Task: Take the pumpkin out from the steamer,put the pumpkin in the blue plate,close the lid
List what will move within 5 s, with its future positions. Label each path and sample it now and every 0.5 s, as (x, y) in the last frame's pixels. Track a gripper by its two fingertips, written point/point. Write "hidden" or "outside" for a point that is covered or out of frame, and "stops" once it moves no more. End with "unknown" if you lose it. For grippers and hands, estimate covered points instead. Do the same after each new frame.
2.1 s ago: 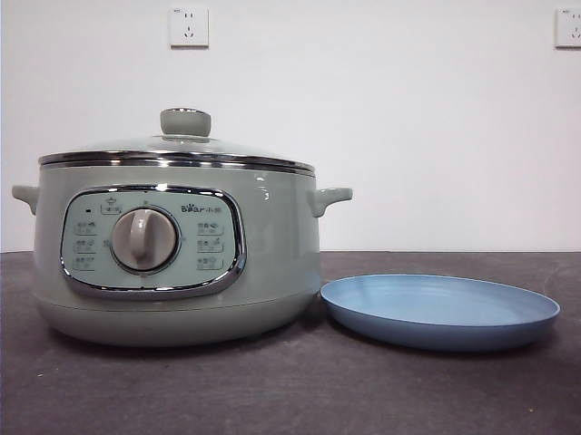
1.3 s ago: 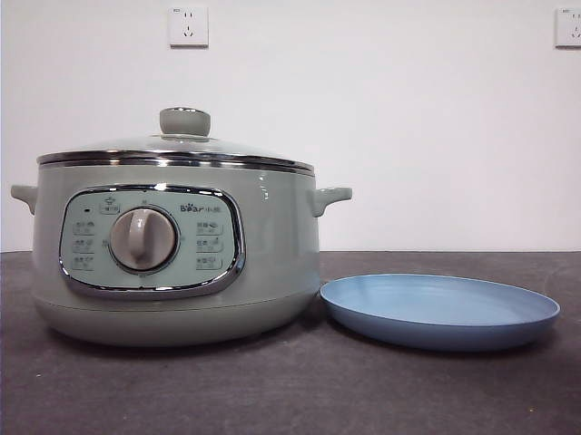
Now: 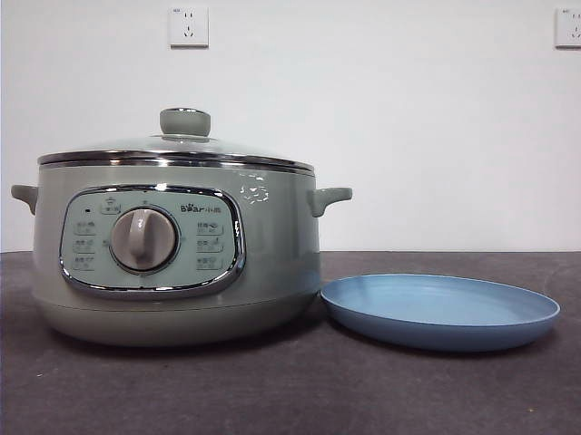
left gripper: outside outside (83, 32)/(88, 26) (111, 70)/(134, 64) (154, 131)/(208, 124) (168, 131)/(211, 126) (164, 122)/(206, 117) outside outside outside outside
right gripper: outside outside (557, 10)/(563, 14) (551, 14)/(556, 17) (540, 20)/(546, 23) (537, 20)/(543, 24) (478, 30)/(483, 34) (346, 57)/(355, 62) (173, 112)/(254, 135) (146, 202)/(220, 217) (186, 160)/(256, 172)

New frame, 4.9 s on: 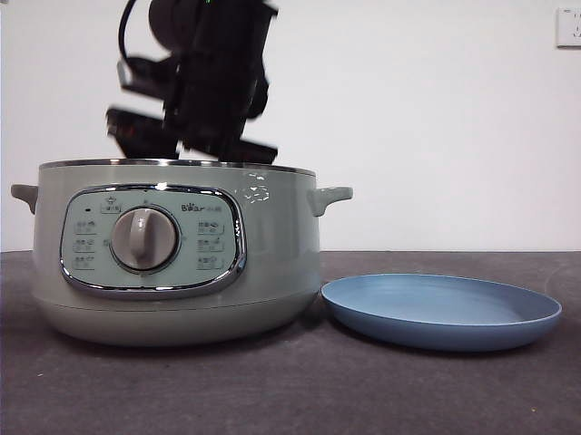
glass steamer lid with knob: hidden hidden hidden hidden hidden hidden (89, 18) (146, 101) (169, 135) (176, 143) (180, 149)
orange pumpkin: hidden (318, 30) (455, 70) (452, 182) (443, 278) (445, 288) stops
left gripper: outside outside outside outside outside outside outside (157, 101)/(199, 100) (165, 118)/(207, 115) (170, 128)/(213, 126) (168, 115)/(205, 113)
right gripper: (150, 216)/(215, 227) (276, 25)/(359, 38) (404, 81)/(501, 66) (406, 189)/(490, 181) (398, 288)/(477, 277) (395, 303)/(483, 290) (412, 172)/(497, 179) (462, 111)/(548, 121) (474, 95)/(561, 107) (475, 95)/(561, 107) (475, 79)/(549, 90)

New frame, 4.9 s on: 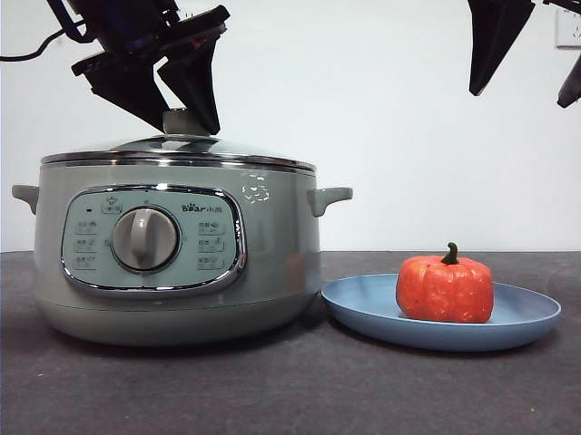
left gripper: (173, 137)/(216, 134) (154, 62)/(177, 59) (143, 14)/(153, 11) outside (12, 15)/(21, 8) outside outside outside outside outside outside
right gripper: (475, 95)/(561, 107) (477, 38)/(518, 46) (486, 11)/(496, 18) (502, 31)/(507, 38) (506, 36)/(511, 44) (506, 34)/(511, 44) (506, 35)/(512, 44) (507, 37)/(513, 46) (513, 48)/(518, 57) (518, 57)/(523, 66) outside

